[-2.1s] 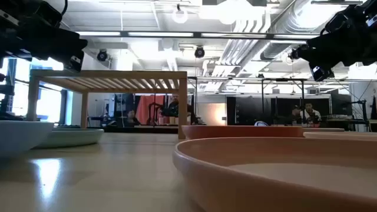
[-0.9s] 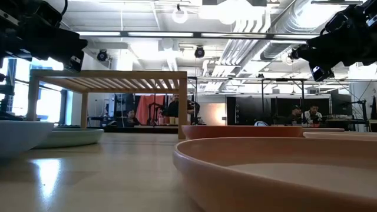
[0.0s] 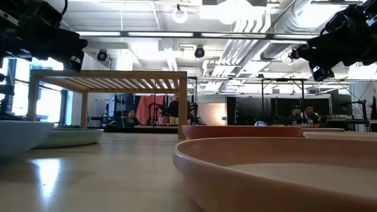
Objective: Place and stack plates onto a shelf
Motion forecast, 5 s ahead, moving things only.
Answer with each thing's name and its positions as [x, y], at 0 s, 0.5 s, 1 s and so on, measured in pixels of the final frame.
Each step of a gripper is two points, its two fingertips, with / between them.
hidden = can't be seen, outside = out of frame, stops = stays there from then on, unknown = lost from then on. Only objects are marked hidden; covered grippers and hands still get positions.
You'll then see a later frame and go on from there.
robot's left gripper: [85, 42]/[79, 37] [94, 49]/[90, 44] [96, 51]/[93, 44] [96, 52]/[95, 44] [98, 54]/[97, 46] [103, 56]/[103, 49] [100, 15]/[98, 8] outside outside outside outside
robot's right gripper: [308, 45]/[299, 54] [307, 45]/[299, 54] [307, 45]/[299, 53] [307, 45]/[299, 53] [300, 45]/[294, 55] [295, 35]/[291, 45] outside outside [257, 22]/[257, 26] [243, 54]/[242, 57] [234, 88]/[233, 90]

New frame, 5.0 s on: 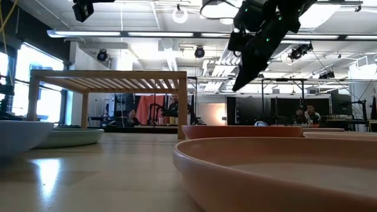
dark green plate: hidden hidden hidden hidden hidden [233, 129] [235, 122] [237, 108] [229, 82] [207, 54] [186, 49]
robot's left gripper: [116, 0]/outside [121, 9]/[121, 2] stops
robot's right gripper: [234, 90]/[233, 92] [237, 118]/[235, 118] [238, 122]/[236, 121] [239, 130]/[238, 128] [240, 135]/[239, 134] [239, 134]/[239, 134] [232, 118]/[232, 118] [231, 101]/[231, 101] [225, 75]/[225, 75] [203, 45]/[203, 45] [183, 35]/[183, 35]

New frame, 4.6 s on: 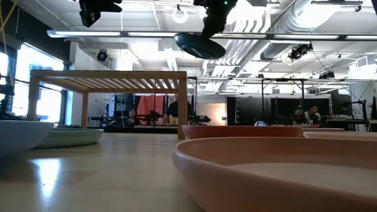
dark green plate: [200, 47] [181, 49] [165, 54] [162, 64] [160, 67] stops
robot's left gripper: [122, 10]/[121, 3] [122, 10]/[122, 4] [122, 11]/[122, 5] [122, 11]/[122, 5] [122, 11]/[122, 5] [122, 11]/[122, 5] [122, 11]/[122, 5] [122, 11]/[122, 5] [122, 11]/[122, 5] [111, 16]/[110, 8] [77, 31]/[72, 21]
robot's right gripper: [198, 42]/[198, 42] [180, 38]/[180, 38] [172, 52]/[172, 52] [172, 60]/[172, 60] [171, 67]/[171, 67] [172, 68]/[172, 67] [173, 68]/[171, 66] [171, 65]/[170, 62] [173, 49]/[172, 47] [187, 11]/[187, 10] [199, 6]/[199, 9]

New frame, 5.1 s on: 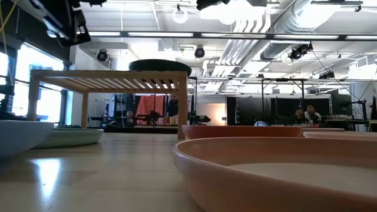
blue plate: [15, 137] [15, 137] [15, 137] [19, 138] [21, 137] [38, 125] [55, 112] [82, 72] [120, 35] [150, 35] [157, 41]
robot's left gripper: [71, 38]/[66, 29] [39, 76]/[28, 68] [43, 112]/[30, 108] [55, 131]/[43, 130] [45, 143]/[32, 143] [45, 133]/[45, 132] [68, 100]/[68, 100] [104, 68]/[104, 68] [127, 35]/[127, 35] [129, 39]/[129, 39] [133, 43]/[133, 43]
robot's right gripper: [198, 4]/[198, 7] [206, 7]/[205, 11] [208, 9]/[207, 12] [210, 10]/[209, 14] [210, 10]/[209, 13] [210, 10]/[209, 13] [220, 5]/[219, 10] outside outside/[233, 4] [211, 12]/[212, 14] [206, 18]/[208, 20]

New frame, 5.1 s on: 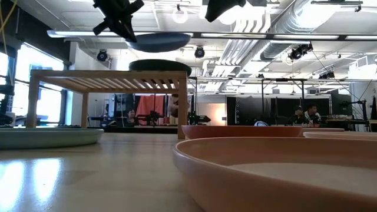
blue plate: [158, 42] [162, 54] [160, 61] [159, 62] stops
robot's left gripper: [135, 42]/[135, 42] [140, 54]/[140, 54] [137, 60]/[137, 60] [136, 61]/[136, 61] [134, 61]/[137, 60] [131, 57]/[134, 56] [141, 45]/[143, 41] [141, 33]/[142, 28] [137, 20]/[138, 15] [136, 19]/[137, 14] [138, 23]/[138, 18]
robot's right gripper: [206, 19]/[208, 21] [207, 21]/[209, 22] [210, 27]/[212, 28] [214, 31]/[216, 32] [214, 31]/[216, 32] [214, 31]/[216, 32] [238, 46]/[239, 46] [265, 75]/[268, 76] [287, 108]/[290, 108] [287, 121]/[289, 121] [288, 128]/[290, 127]

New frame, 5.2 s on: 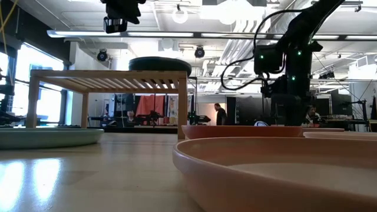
pink plate: [313, 132] [313, 132] [293, 108] [272, 83] [251, 59] [241, 53] [232, 46] [226, 41] [220, 35] stops
robot's left gripper: [138, 23]/[138, 18] [138, 23]/[138, 18] [137, 24]/[138, 18] [130, 31]/[130, 27] [123, 37]/[124, 32] [128, 35]/[129, 30] [143, 31]/[145, 27] [154, 47]/[159, 42] [167, 36]/[171, 31] [167, 26]/[170, 21] [167, 25]/[170, 19]
robot's right gripper: [291, 133]/[293, 133] [293, 135]/[294, 135] [284, 114]/[284, 114] [264, 83]/[264, 83] [240, 45]/[240, 45] [225, 31]/[225, 31] [231, 32]/[231, 32] [246, 29]/[246, 29] [247, 24]/[247, 24] stops

